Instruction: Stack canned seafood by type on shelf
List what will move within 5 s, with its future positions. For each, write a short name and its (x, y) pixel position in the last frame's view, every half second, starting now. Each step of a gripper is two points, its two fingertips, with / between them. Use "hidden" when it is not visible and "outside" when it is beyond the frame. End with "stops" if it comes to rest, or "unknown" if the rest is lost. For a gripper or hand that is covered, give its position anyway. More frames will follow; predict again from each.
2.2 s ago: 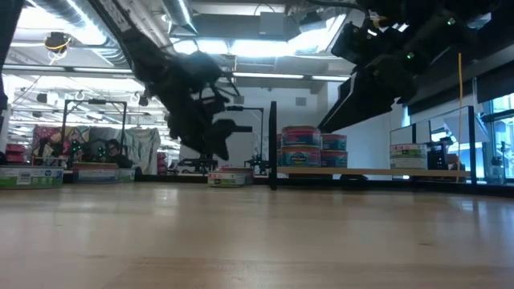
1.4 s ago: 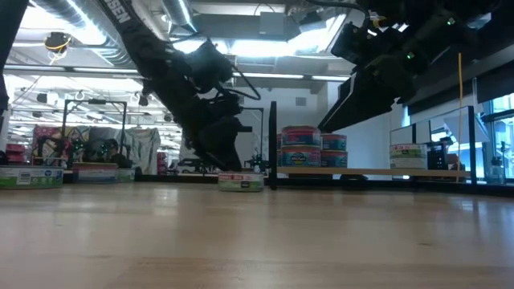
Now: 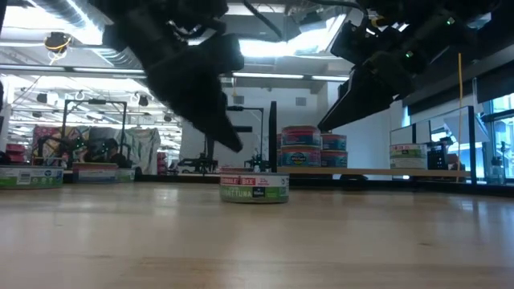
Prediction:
green and white tuna can: (255, 188) (255, 188) (255, 188) (255, 188) (250, 188) (249, 188) (245, 188) (239, 188) stops
robot's left gripper: (238, 148)/(238, 146) (237, 161)/(233, 163) (231, 169)/(226, 172) (242, 168)/(240, 169) (231, 174)/(227, 176) (225, 183)/(220, 187) (227, 174)/(222, 175) (218, 162)/(212, 162) (209, 173)/(203, 174) (214, 167)/(209, 166) (221, 173)/(214, 173)
robot's right gripper: (322, 113)/(319, 116) (322, 113)/(318, 116) (322, 112)/(318, 115) (322, 113)/(318, 116) (323, 114)/(319, 116) (309, 128)/(299, 129) (291, 149)/(272, 138) (287, 144)/(270, 134) (283, 147)/(267, 133) (263, 181)/(249, 155) (263, 181)/(249, 156)

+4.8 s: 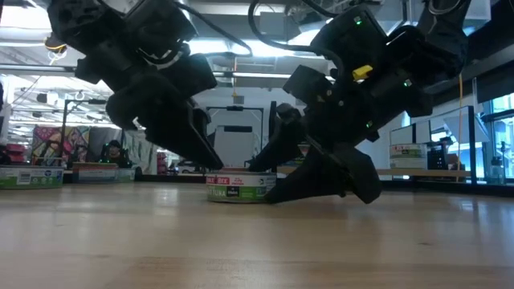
green and white tuna can: (241, 187) (235, 186) (233, 184) (231, 182) (231, 183) (229, 183) (227, 179) (226, 174) (264, 163) (317, 154) (372, 146)
robot's left gripper: (220, 167)/(214, 167) (208, 184)/(202, 186) (205, 182)/(200, 182) (204, 183)/(199, 182) (204, 182)/(200, 181) (205, 181)/(200, 181) (205, 180)/(201, 180) (206, 173)/(203, 170) (202, 133)/(201, 125) stops
robot's right gripper: (263, 181)/(249, 156) (264, 183)/(249, 156) (259, 177)/(245, 147) (258, 177)/(244, 145) (255, 184)/(239, 150) (250, 196)/(231, 161) (240, 189)/(226, 160) (239, 174)/(232, 155) (274, 156)/(267, 142) (330, 116)/(325, 107) (392, 106)/(390, 97)

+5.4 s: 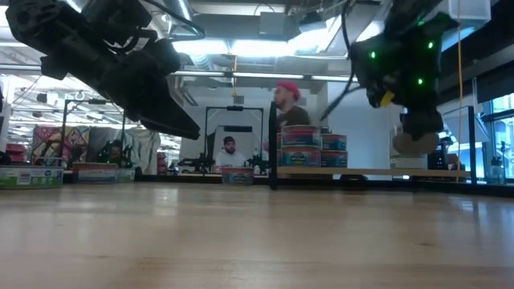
green and white tuna can: (415, 140) (429, 153) (430, 154) (430, 157) (430, 161) stops
robot's left gripper: (198, 137)/(198, 131) (198, 136)/(198, 131) (198, 136)/(198, 131) (198, 136)/(198, 131) (198, 136)/(198, 131) (198, 136)/(198, 131) (198, 136)/(198, 131) (198, 136)/(198, 131) (199, 137)/(200, 131) (209, 120)/(206, 117) (77, 137)/(78, 144)
robot's right gripper: (414, 131)/(413, 122) (427, 149)/(427, 140) (427, 151)/(427, 141) (427, 154)/(427, 138) (423, 153)/(424, 139) (420, 150)/(421, 135) (418, 151)/(419, 135) (408, 146)/(410, 130) (350, 123)/(353, 114) (313, 94)/(316, 95) (315, 101)/(316, 102)

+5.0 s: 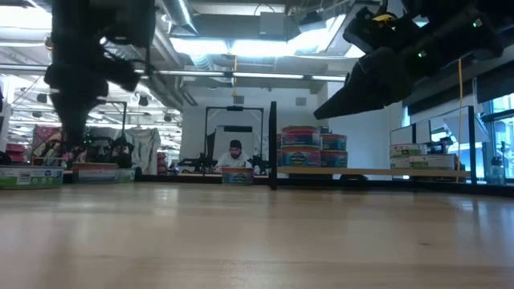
green and white tuna can: (30, 177) (30, 177) (33, 178) (95, 181) (166, 184) (219, 186) (225, 187) stops
robot's left gripper: (77, 137)/(78, 144) (43, 145)/(43, 156) (50, 161)/(43, 168) (113, 169)/(108, 171) (175, 171)/(171, 170) (241, 172)/(240, 171) (221, 144)/(218, 141) (209, 170)/(205, 170) (208, 171)/(202, 168) (213, 166)/(205, 165) (199, 179)/(189, 180)
robot's right gripper: (315, 101)/(316, 102) (316, 103)/(317, 103) (317, 104)/(317, 104) (317, 105)/(318, 105) (318, 106)/(318, 105) (318, 106)/(318, 106) (316, 102)/(316, 103) (304, 99)/(307, 101) (300, 110)/(304, 109) (301, 111)/(304, 110) (298, 108)/(297, 109)

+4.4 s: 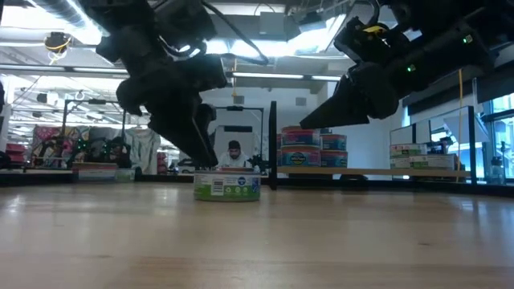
green and white tuna can: (227, 187) (225, 187) (221, 185) (215, 183) (211, 182) (211, 184) (209, 183) (205, 182) (194, 183) (184, 184) (181, 184)
robot's left gripper: (215, 164)/(207, 163) (201, 177)/(191, 178) (199, 184)/(189, 186) (189, 183)/(179, 183) (186, 182)/(177, 182) (187, 182)/(177, 182) (187, 181)/(178, 181) (188, 181)/(180, 181) (180, 170)/(171, 168) (178, 157)/(170, 156) (162, 172)/(153, 173)
robot's right gripper: (301, 111)/(304, 110) (300, 109)/(301, 109) (267, 134)/(259, 117) (245, 157)/(235, 136) (242, 160)/(232, 140) (238, 182)/(225, 154) (231, 189)/(217, 158) (222, 188)/(211, 157) (218, 180)/(210, 150) (214, 178)/(207, 147) (212, 179)/(205, 149)

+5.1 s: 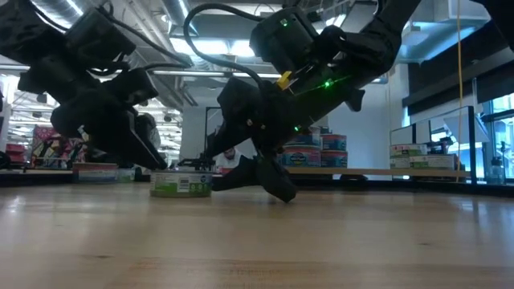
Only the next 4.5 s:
green and white tuna can: (181, 184) (180, 180) (180, 179) (180, 179) (179, 173) (193, 156) (286, 108) (354, 88) (386, 113) (416, 133)
robot's left gripper: (160, 174)/(151, 175) (154, 178)/(146, 178) (155, 177)/(146, 177) (155, 177)/(146, 176) (155, 176)/(147, 175) (160, 169)/(154, 164) (174, 154)/(172, 147) stops
robot's right gripper: (212, 179)/(204, 149) (205, 176)/(197, 145) (206, 177)/(198, 147) (196, 187)/(186, 158) (189, 175)/(183, 151) (205, 151)/(201, 138) (292, 107)/(288, 99) (360, 87)/(358, 80) (393, 112)/(393, 105) (421, 132)/(423, 125)

